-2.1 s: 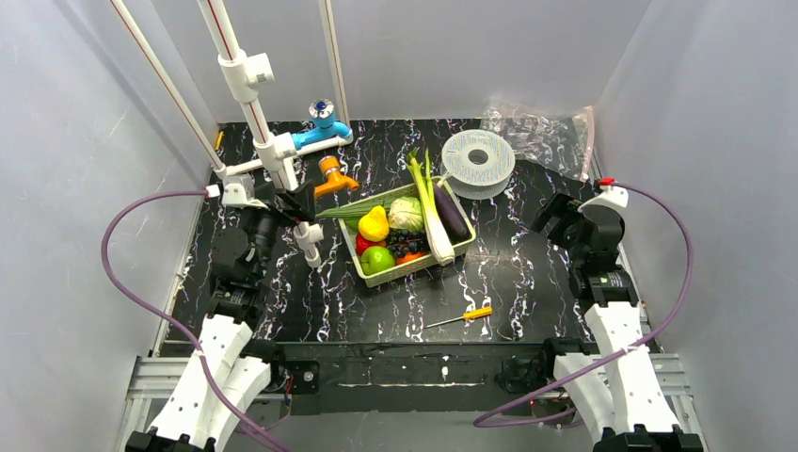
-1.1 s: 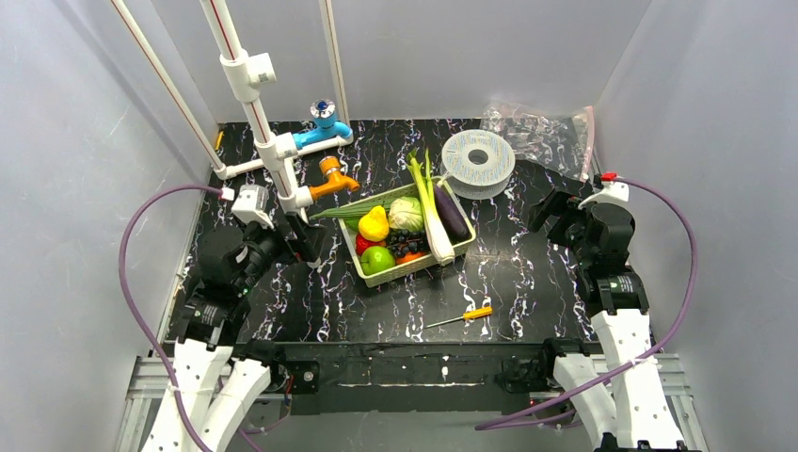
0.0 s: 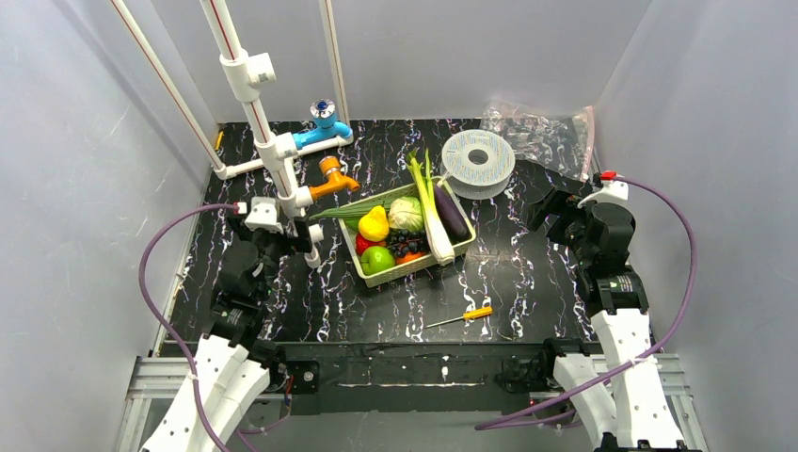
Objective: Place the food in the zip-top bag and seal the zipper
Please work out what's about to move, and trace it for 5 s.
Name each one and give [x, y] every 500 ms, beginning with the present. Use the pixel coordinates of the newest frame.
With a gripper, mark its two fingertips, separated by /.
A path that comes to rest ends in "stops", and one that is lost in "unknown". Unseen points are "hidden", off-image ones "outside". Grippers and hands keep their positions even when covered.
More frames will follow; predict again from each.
white pipe frame with blue and orange taps: [269, 129] [253, 131] [239, 132] [229, 134] [214, 136] [203, 139] stops
robot's left gripper: [265, 207]/[306, 214] [244, 214]/[286, 214] [228, 219]/[272, 215] [217, 221]/[261, 214] [202, 227]/[245, 216] [190, 233]/[234, 218] [184, 242]/[228, 224] [175, 252]/[220, 231] [245, 190]/[289, 235] [402, 173]/[423, 216] [411, 180]/[435, 217]

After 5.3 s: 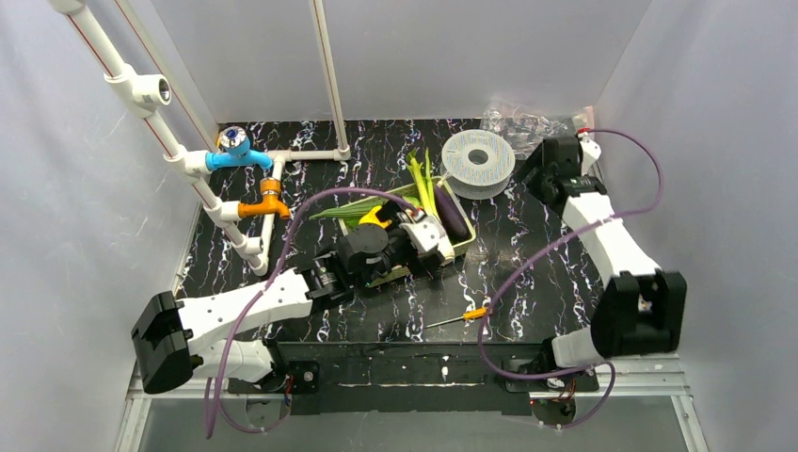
clear zip-top bag: [541, 137] [543, 136] [544, 135] [548, 135] [572, 158] [577, 181] [483, 192] [475, 211] [468, 186] [483, 183] [493, 182]
robot's left gripper: [417, 204]/[439, 241] [427, 210]/[449, 247] [425, 208]/[446, 245] [427, 208]/[448, 246] [427, 211]/[447, 248] [420, 208]/[444, 244] [391, 197]/[422, 237] [404, 153]/[438, 178] [413, 189]/[432, 174] [446, 193]/[464, 169] [454, 191]/[481, 175]
robot's right gripper: [524, 176]/[552, 199] [536, 147]/[544, 178] [538, 132]/[533, 161] [545, 143]/[545, 143] [550, 166]/[550, 166] [526, 181]/[526, 181] [469, 227]/[469, 227] [465, 241]/[465, 241] [470, 239]/[470, 239] stops

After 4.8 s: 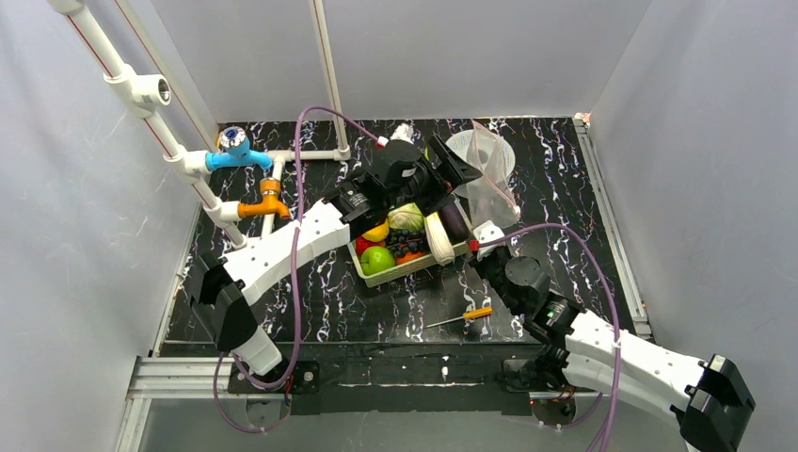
clear zip-top bag: [491, 181] [497, 185] [486, 205] [476, 219] [469, 212] [466, 207] [466, 209] [480, 227] [497, 249] [507, 265] [507, 265]
robot's left gripper: [455, 192]/[480, 173] [458, 170]/[490, 161] [464, 161]/[498, 164] [439, 183]/[475, 186] [419, 169]/[452, 166] [422, 180]/[445, 172] [435, 182]/[443, 179] [442, 187]/[442, 187] [467, 214]/[467, 214] [479, 224]/[479, 224] [481, 224]/[481, 224]
robot's right gripper: [473, 236]/[473, 236] [472, 237]/[472, 237] [466, 242]/[466, 242] [464, 242]/[464, 242] [464, 242]/[464, 242] [464, 242]/[464, 242] [463, 243]/[464, 242] [445, 266]/[476, 249] [478, 247]/[516, 242] [489, 212]/[533, 217] [492, 213]/[524, 214]

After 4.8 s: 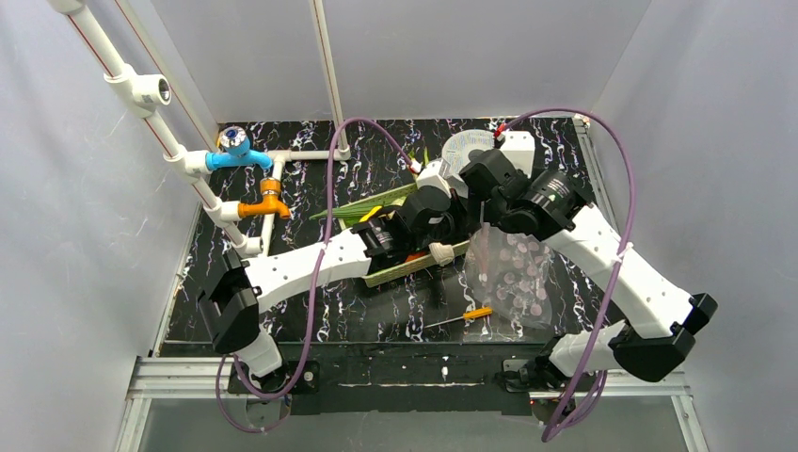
clear zip-top bag: [509, 267] [505, 261] [506, 261] [511, 248] stops
celery stalk: [431, 212] [431, 212] [431, 212] [431, 212] [431, 212] [431, 212] [431, 212] [432, 212] [434, 205] [448, 182] [486, 148]
robot's left gripper: [481, 223]/[481, 223] [472, 221]/[472, 221] [458, 231]/[467, 231] [419, 221]/[445, 220] [391, 224]/[419, 243] [384, 215]/[417, 225] [413, 220]/[438, 214] [422, 221]/[438, 215] [432, 219]/[437, 217] [436, 190]/[441, 189] [465, 177]/[468, 180]
robot's right gripper: [483, 209]/[524, 211] [509, 218]/[521, 219] [515, 224]/[515, 224] [515, 223]/[515, 223] [514, 225]/[514, 225] [514, 225]/[514, 225] [515, 224]/[515, 224] [514, 225]/[514, 225] [513, 225]/[513, 225] [511, 226]/[511, 226] [501, 219]/[501, 219]

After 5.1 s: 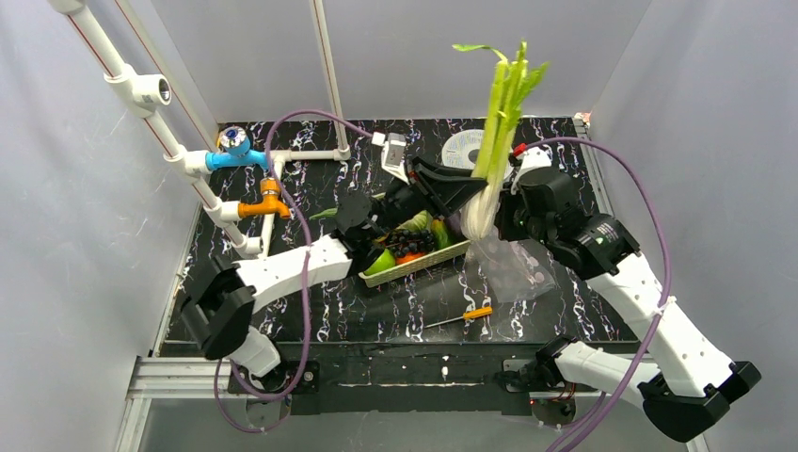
celery stalk: [496, 139] [508, 138] [509, 145] [503, 168] [488, 214] [482, 249] [491, 260] [491, 263] [490, 261] [495, 257] [500, 257]
robot's left gripper: [481, 177]/[483, 181] [491, 175]/[492, 181] [491, 177]/[493, 184] [491, 185]/[493, 192] [490, 190]/[492, 197] [463, 188]/[479, 223] [449, 195]/[469, 224] [461, 225]/[475, 241] [468, 212]/[478, 221] [510, 204]/[510, 204] [508, 204]/[508, 204]
robot's right gripper: [497, 220]/[497, 220] [495, 222]/[495, 222] [495, 221]/[495, 221] [498, 223]/[498, 223] [497, 221]/[497, 221] [499, 215]/[499, 215] [501, 214]/[501, 214] [501, 218]/[501, 218] [501, 222]/[501, 222] [508, 221]/[508, 221] [530, 216]/[530, 216]

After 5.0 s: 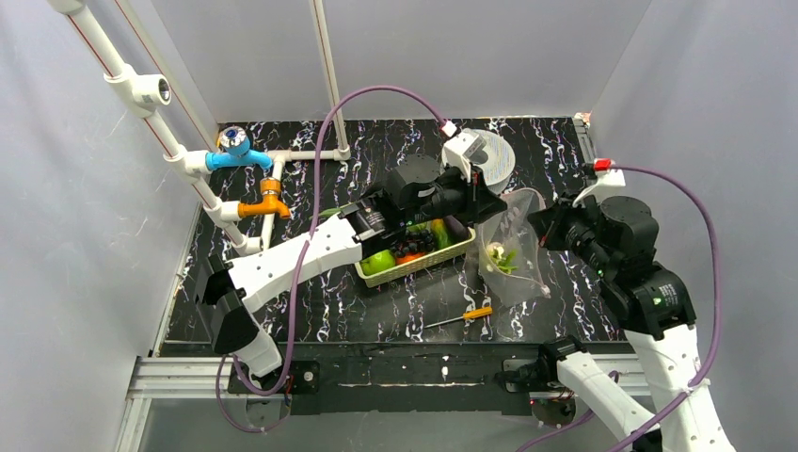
celery stalk: [500, 257] [506, 255] [499, 266] [497, 273] [502, 269] [503, 266] [516, 263] [510, 255] [511, 265] [517, 269] [520, 270]
robot's left gripper: [508, 204]/[508, 204] [514, 190]/[514, 190] [500, 190]/[502, 190] [459, 230]/[476, 236] [461, 252]/[481, 263] [487, 262]/[487, 262] [519, 230]/[519, 230] [510, 217]/[510, 217] [488, 242]/[496, 244] [426, 225]/[446, 240] [385, 231]/[415, 244]
robot's right gripper: [530, 215]/[530, 215] [529, 207]/[529, 207] [522, 213]/[522, 213] [516, 217]/[516, 217] [516, 217]/[516, 217] [521, 218]/[521, 218] [521, 219]/[521, 219] [533, 198]/[533, 198] [523, 225]/[523, 225] [523, 222]/[523, 222] [530, 220]/[530, 220]

